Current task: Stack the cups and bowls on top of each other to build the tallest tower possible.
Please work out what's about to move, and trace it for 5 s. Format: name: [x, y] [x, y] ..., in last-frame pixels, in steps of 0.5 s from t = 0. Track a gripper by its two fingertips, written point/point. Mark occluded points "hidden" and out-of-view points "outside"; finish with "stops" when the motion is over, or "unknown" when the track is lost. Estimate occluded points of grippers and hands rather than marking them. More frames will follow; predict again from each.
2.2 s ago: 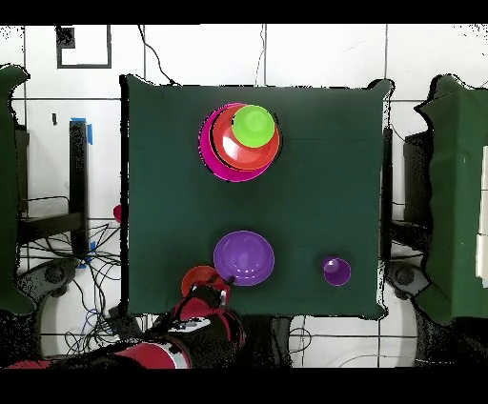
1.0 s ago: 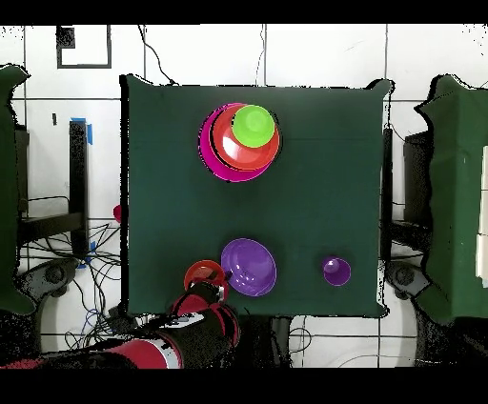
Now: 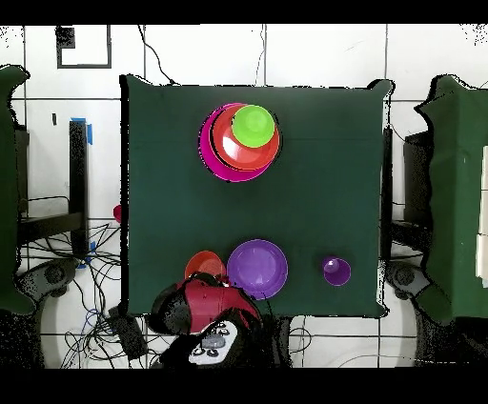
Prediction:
small red bowl: [205, 271] [197, 267] [193, 262] [213, 227] [240, 197] [248, 185] hidden hidden hidden [249, 163] hidden
small green bowl: [253, 126] [253, 126] [253, 126] [253, 126] [253, 126] [253, 126] [256, 140] [255, 150] [251, 154] [249, 156] hidden
gripper: [223, 276]/[223, 276] [218, 272]/[218, 272] [217, 266]/[217, 266] [239, 233]/[239, 233] [270, 202]/[270, 202] [274, 178]/[274, 178] [267, 173]/[267, 173] [267, 171]/[267, 171] [270, 165]/[270, 165] [269, 152]/[269, 152] [264, 145]/[280, 144]

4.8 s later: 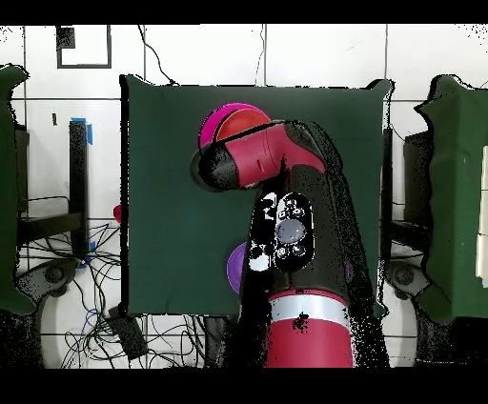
gripper: [269, 145]/[272, 145] [264, 146]/[280, 145] [263, 150]/[279, 149] [266, 169]/[285, 169] [264, 161]/[286, 162] [241, 173]/[262, 175] [231, 198]/[249, 199] [228, 224]/[245, 225] [242, 255]/[259, 257] [253, 286]/[269, 287] [227, 266]/[242, 264]

